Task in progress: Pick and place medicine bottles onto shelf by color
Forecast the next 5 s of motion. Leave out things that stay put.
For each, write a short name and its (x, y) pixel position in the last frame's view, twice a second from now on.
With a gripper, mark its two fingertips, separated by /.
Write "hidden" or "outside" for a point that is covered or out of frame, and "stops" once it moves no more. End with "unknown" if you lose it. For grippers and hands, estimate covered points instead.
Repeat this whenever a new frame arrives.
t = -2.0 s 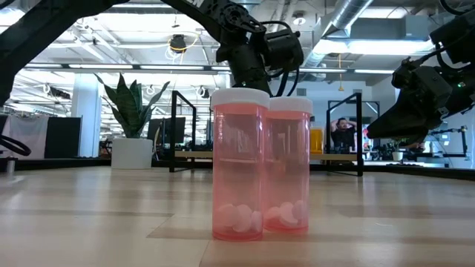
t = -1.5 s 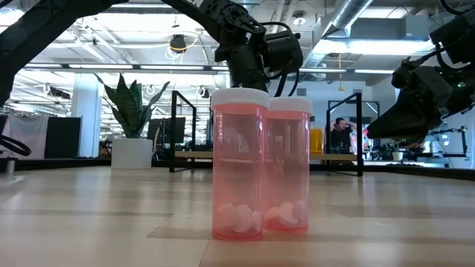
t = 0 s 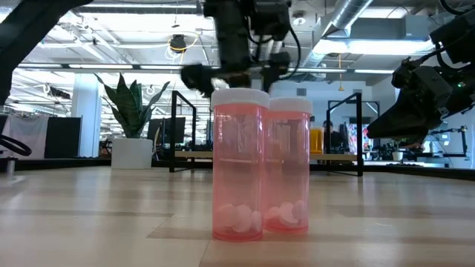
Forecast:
green medicine bottle: hidden hidden hidden hidden hidden hidden hidden hidden hidden (1, 168) (105, 157)
robot's left gripper: (225, 121)/(265, 114) (145, 67)/(186, 69) outside outside outside outside outside outside outside outside (109, 155)/(121, 155)

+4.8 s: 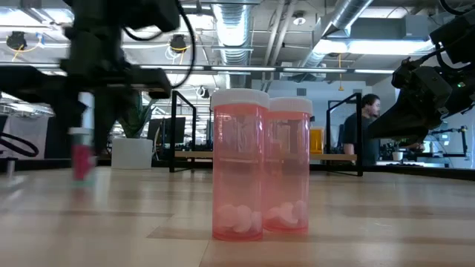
green medicine bottle: (82, 157) (141, 156) (148, 158) (146, 158) (148, 158) (152, 158) stops
robot's left gripper: (73, 154)/(87, 154) (136, 156)/(146, 155) (143, 157)/(153, 156) (141, 157)/(150, 156) (136, 157)/(154, 156) (148, 151)/(173, 146) (108, 142)/(143, 138) outside/(48, 111) outside outside outside

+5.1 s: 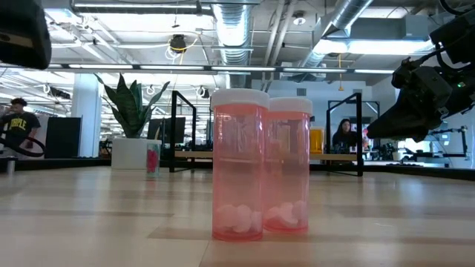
blue medicine bottle: hidden hidden hidden hidden (137, 157) (152, 152) (170, 150) (197, 141) (211, 133) (210, 130) (207, 144)
robot's left gripper: outside outside outside (20, 153)/(42, 153) (112, 157)/(126, 157) (146, 150)/(157, 149) (158, 151)/(168, 152) (191, 142)/(200, 142) (205, 133)/(212, 133) (204, 129)/(211, 129) (200, 153)/(208, 153)

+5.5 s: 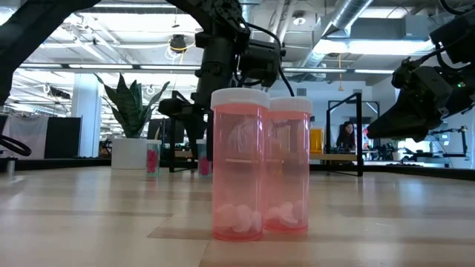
robot's left gripper: (197, 160)/(205, 161) (196, 161)/(205, 162) (189, 160)/(207, 162) (192, 143)/(215, 145) (187, 141)/(212, 145) (192, 140)/(210, 143) (193, 100)/(210, 101) (187, 96)/(206, 97) (179, 96)/(211, 98) (185, 126)/(219, 127) (184, 145)/(218, 145)

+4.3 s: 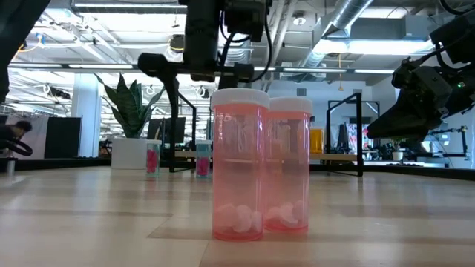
blue medicine bottle: (203, 159) (203, 159) (203, 159) (202, 158) (200, 158) (203, 152) (214, 130) hidden hidden hidden hidden
robot's left gripper: (177, 118)/(211, 120) (184, 141)/(219, 141) (185, 153)/(219, 154) (189, 153)/(212, 154) (194, 153)/(207, 153) (196, 149)/(208, 149) (209, 124)/(219, 124) (219, 127)/(227, 127) (225, 126)/(232, 126) (226, 128)/(231, 128) (228, 136)/(232, 137)

